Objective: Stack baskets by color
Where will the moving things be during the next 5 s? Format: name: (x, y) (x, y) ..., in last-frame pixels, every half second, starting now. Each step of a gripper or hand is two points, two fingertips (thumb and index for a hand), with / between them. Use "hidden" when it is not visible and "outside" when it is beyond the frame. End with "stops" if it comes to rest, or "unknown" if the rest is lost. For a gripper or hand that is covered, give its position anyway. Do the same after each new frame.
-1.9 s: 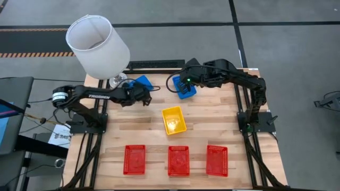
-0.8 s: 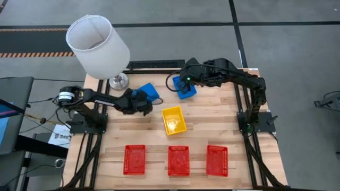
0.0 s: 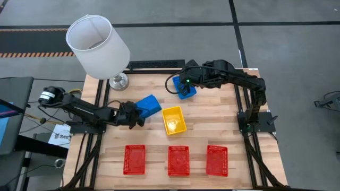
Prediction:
robot's left gripper: (142, 110)/(142, 110) (140, 113)/(140, 113) (139, 113)/(139, 113) (137, 116)/(137, 116) (139, 115)/(139, 115) (140, 117)/(140, 117) (140, 115)/(140, 115) (136, 124)/(136, 124) (139, 112)/(139, 112) (135, 114)/(135, 114) (136, 115)/(136, 115)
robot's right gripper: (189, 77)/(190, 77) (189, 78)/(189, 78) (186, 85)/(187, 85) (187, 85)/(187, 85) (187, 85)/(187, 85) (187, 86)/(187, 85) (187, 86)/(188, 86) (187, 86)/(187, 86) (168, 99)/(168, 99) (164, 104)/(164, 104) (161, 107)/(161, 107)

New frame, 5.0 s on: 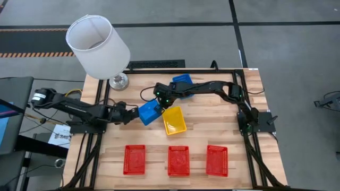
blue plastic basket: (150, 112) (151, 110) (156, 113) (158, 114) (158, 114) (157, 110) (145, 97) (141, 92) stops
yellow plastic basket: (174, 120) (174, 120) (176, 128) (177, 132) stops
robot's left gripper: (136, 115)/(136, 115) (139, 113)/(139, 113) (148, 104)/(148, 104) (142, 107)/(142, 107) (145, 110)/(145, 110) (150, 109)/(150, 109) (152, 93)/(152, 93) (148, 102)/(148, 102) (136, 104)/(137, 104) (129, 99)/(133, 100) (127, 99)/(131, 100)
robot's right gripper: (161, 107)/(161, 107) (161, 107)/(161, 107) (155, 108)/(155, 108) (171, 105)/(171, 105) (173, 113)/(173, 113) (169, 110)/(169, 110) (159, 100)/(159, 100) (161, 80)/(161, 80) (166, 83)/(167, 82) (152, 93)/(157, 91) (148, 95)/(153, 93)

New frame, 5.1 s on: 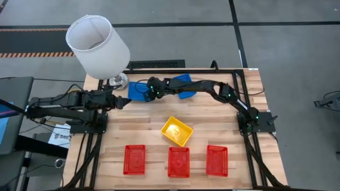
blue plastic basket: (140, 92) (141, 99) (142, 100) (160, 92) (177, 85) (187, 81) (187, 83) (187, 85) stops
human hand: outside outside outside outside outside (212, 176)/(223, 171) (208, 173)/(221, 168) (203, 171)/(220, 165) (201, 168)/(221, 164) outside outside
robot's right gripper: (149, 96)/(155, 94) (148, 96)/(153, 94) (152, 95)/(152, 95) (179, 60)/(179, 60) (192, 63)/(192, 63) (186, 71)/(186, 71) (186, 73)/(186, 73) (186, 75)/(185, 73) (186, 76)/(184, 70) (193, 83)/(194, 78) (206, 87)/(208, 85)

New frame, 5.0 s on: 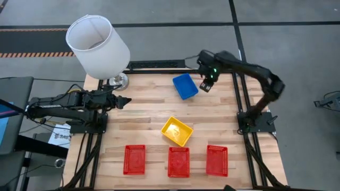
blue plastic basket: (185, 86) (185, 86) (175, 85) (172, 83) stops
blue plastic basket: (185, 87) (185, 87) (175, 86) (172, 84) stops
yellow plastic basket: (177, 132) (177, 132) (177, 132) (177, 132) (177, 132) (178, 130) (180, 121) (179, 112) stops
robot's left gripper: (126, 98)/(131, 99) (126, 98)/(131, 99) (126, 99)/(131, 100) (126, 100)/(131, 102) (126, 101)/(130, 103) (126, 102)/(130, 104) (126, 103)/(130, 105) (126, 104)/(130, 106) (126, 106)/(130, 108) stops
robot's right gripper: (206, 87)/(208, 85) (200, 91)/(200, 91) (183, 90)/(183, 90) (182, 81)/(183, 81) (177, 119)/(177, 119) (174, 129)/(174, 129) (178, 110)/(178, 110) (181, 101)/(181, 101) (202, 126)/(206, 123) (226, 160)/(237, 158) (222, 162)/(232, 161)

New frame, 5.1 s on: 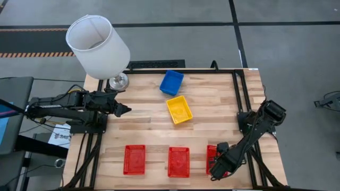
red plastic basket: (217, 161) (212, 162) (192, 146) (186, 155) (180, 163) (180, 162) (177, 163) (177, 163) (177, 163) (177, 163) (176, 157)
robot's right gripper: (221, 163)/(231, 162) (220, 161)/(221, 161) (203, 147)/(203, 147) (184, 161)/(184, 161) (189, 163)/(189, 163) (189, 163)/(189, 163) (186, 164)/(187, 163) (186, 164)/(188, 164) (184, 164)/(189, 163) (185, 164)/(190, 163) (180, 154)/(184, 152)

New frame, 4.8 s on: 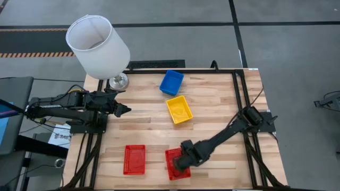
red plastic basket: (134, 160) (134, 160) (134, 160) (134, 160) (134, 160) (135, 160) (137, 160) (140, 153) (168, 129) stops
red plastic basket: (177, 163) (173, 147) (168, 132) stops
red plastic basket: (177, 163) (173, 147) (168, 131) stops
robot's right gripper: (183, 162)/(188, 160) (175, 137)/(178, 135) (166, 118)/(169, 117) (159, 120)/(163, 118) (149, 146)/(155, 142) (143, 162)/(149, 159) (143, 159)/(146, 158) (142, 153)/(142, 153) (176, 118)/(176, 118) (172, 122)/(172, 122) (172, 121)/(173, 121)

